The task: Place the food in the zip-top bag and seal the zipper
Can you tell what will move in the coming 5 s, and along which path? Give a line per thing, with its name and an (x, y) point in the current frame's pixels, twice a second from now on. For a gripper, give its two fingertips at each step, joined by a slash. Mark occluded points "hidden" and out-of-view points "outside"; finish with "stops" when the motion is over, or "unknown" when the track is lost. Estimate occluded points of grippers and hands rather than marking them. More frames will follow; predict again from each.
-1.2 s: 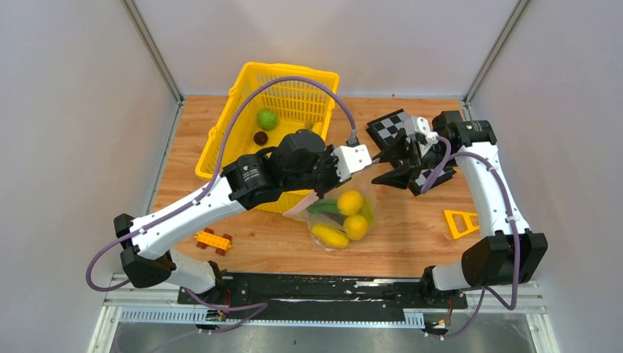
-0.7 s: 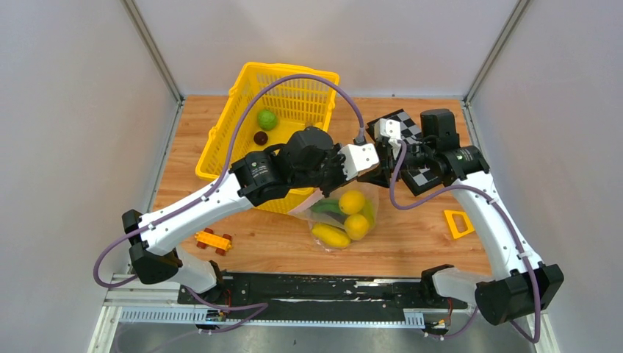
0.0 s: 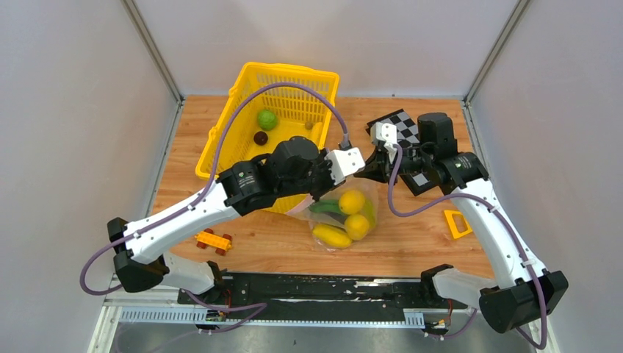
clear zip-top bag with toy food: (339, 214) (345, 207) (351, 196) (355, 184) (359, 165) (363, 147) (363, 147) (363, 147) (362, 164) (355, 198) (343, 209)
yellow plastic basket: (270, 137) (270, 137) (270, 137) (270, 137) (270, 137) (270, 137) (270, 137) (270, 137) (269, 136) (264, 135) (257, 133)
robot's left gripper: (342, 179)/(342, 179) (324, 186)/(324, 186) (308, 193)/(308, 193) (302, 189)/(305, 192) (287, 166)/(311, 190) (278, 164)/(304, 185) (276, 162)/(303, 182) (279, 164)/(307, 183) (325, 184)/(345, 207) (299, 182)/(318, 195) (296, 185)/(320, 204)
robot's right gripper: (355, 173)/(355, 172) (356, 168)/(356, 167) (362, 159)/(363, 158) (368, 151)/(369, 150) (383, 116)/(384, 116) (372, 152)/(374, 149) (369, 163)/(375, 150) (382, 101)/(393, 98) (356, 137)/(367, 132) (350, 169)/(357, 162) (363, 153)/(384, 140)

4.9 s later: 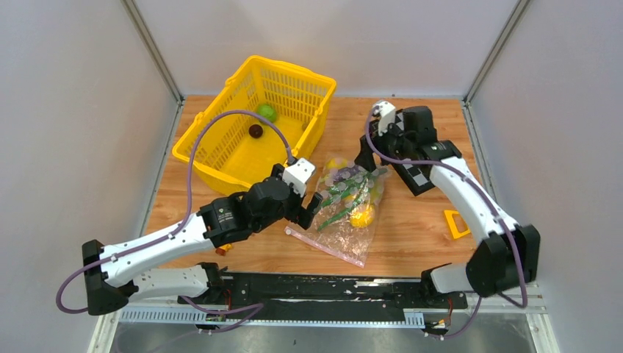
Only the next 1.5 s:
robot's left gripper: (294, 187)/(318, 205) (284, 154)/(312, 171) (197, 145)/(230, 139) (190, 159)/(221, 148)
robot's right gripper: (356, 160)/(373, 147) (399, 130)/(430, 127) (407, 130)/(439, 129) (412, 131)/(445, 131)

